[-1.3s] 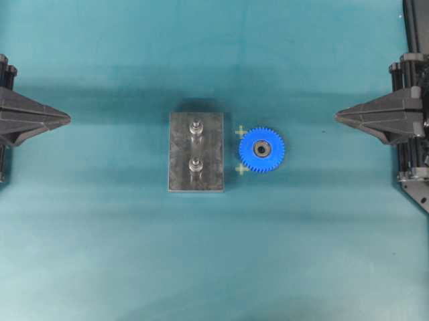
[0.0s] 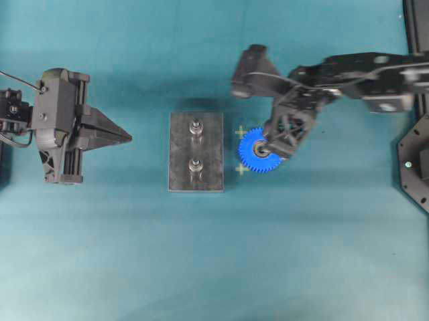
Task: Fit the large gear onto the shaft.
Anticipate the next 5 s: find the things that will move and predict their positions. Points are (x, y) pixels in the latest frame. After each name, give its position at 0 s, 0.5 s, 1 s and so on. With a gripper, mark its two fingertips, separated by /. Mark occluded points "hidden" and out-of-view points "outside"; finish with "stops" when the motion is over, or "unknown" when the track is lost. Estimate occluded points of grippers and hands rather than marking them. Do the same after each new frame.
large blue gear: (261, 150) (261, 150) (261, 150) (258, 147) (232, 124) (204, 123) (196, 122) stops
right gripper: (263, 145)/(267, 147) (259, 148)/(264, 150) (258, 148)/(264, 150) (255, 145)/(262, 148) (229, 123)/(235, 126) (201, 122)/(207, 124) (193, 120)/(200, 123) (193, 120)/(200, 123) (193, 121)/(200, 124) (187, 133)/(193, 135) (186, 136)/(191, 138)

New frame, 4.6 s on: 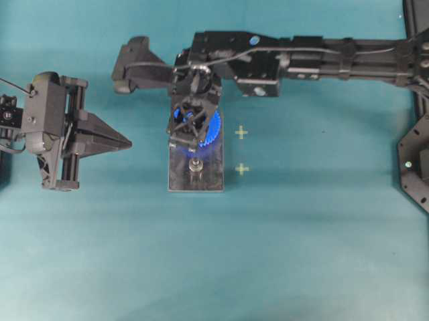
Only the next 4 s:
right gripper: (186, 136)/(191, 138) (186, 136)/(192, 138) (190, 135)/(195, 137) (193, 133)/(198, 135) (189, 133)/(194, 135) (197, 132)/(208, 136) (206, 134)/(224, 140) (217, 143)/(245, 151) (239, 147)/(279, 156)

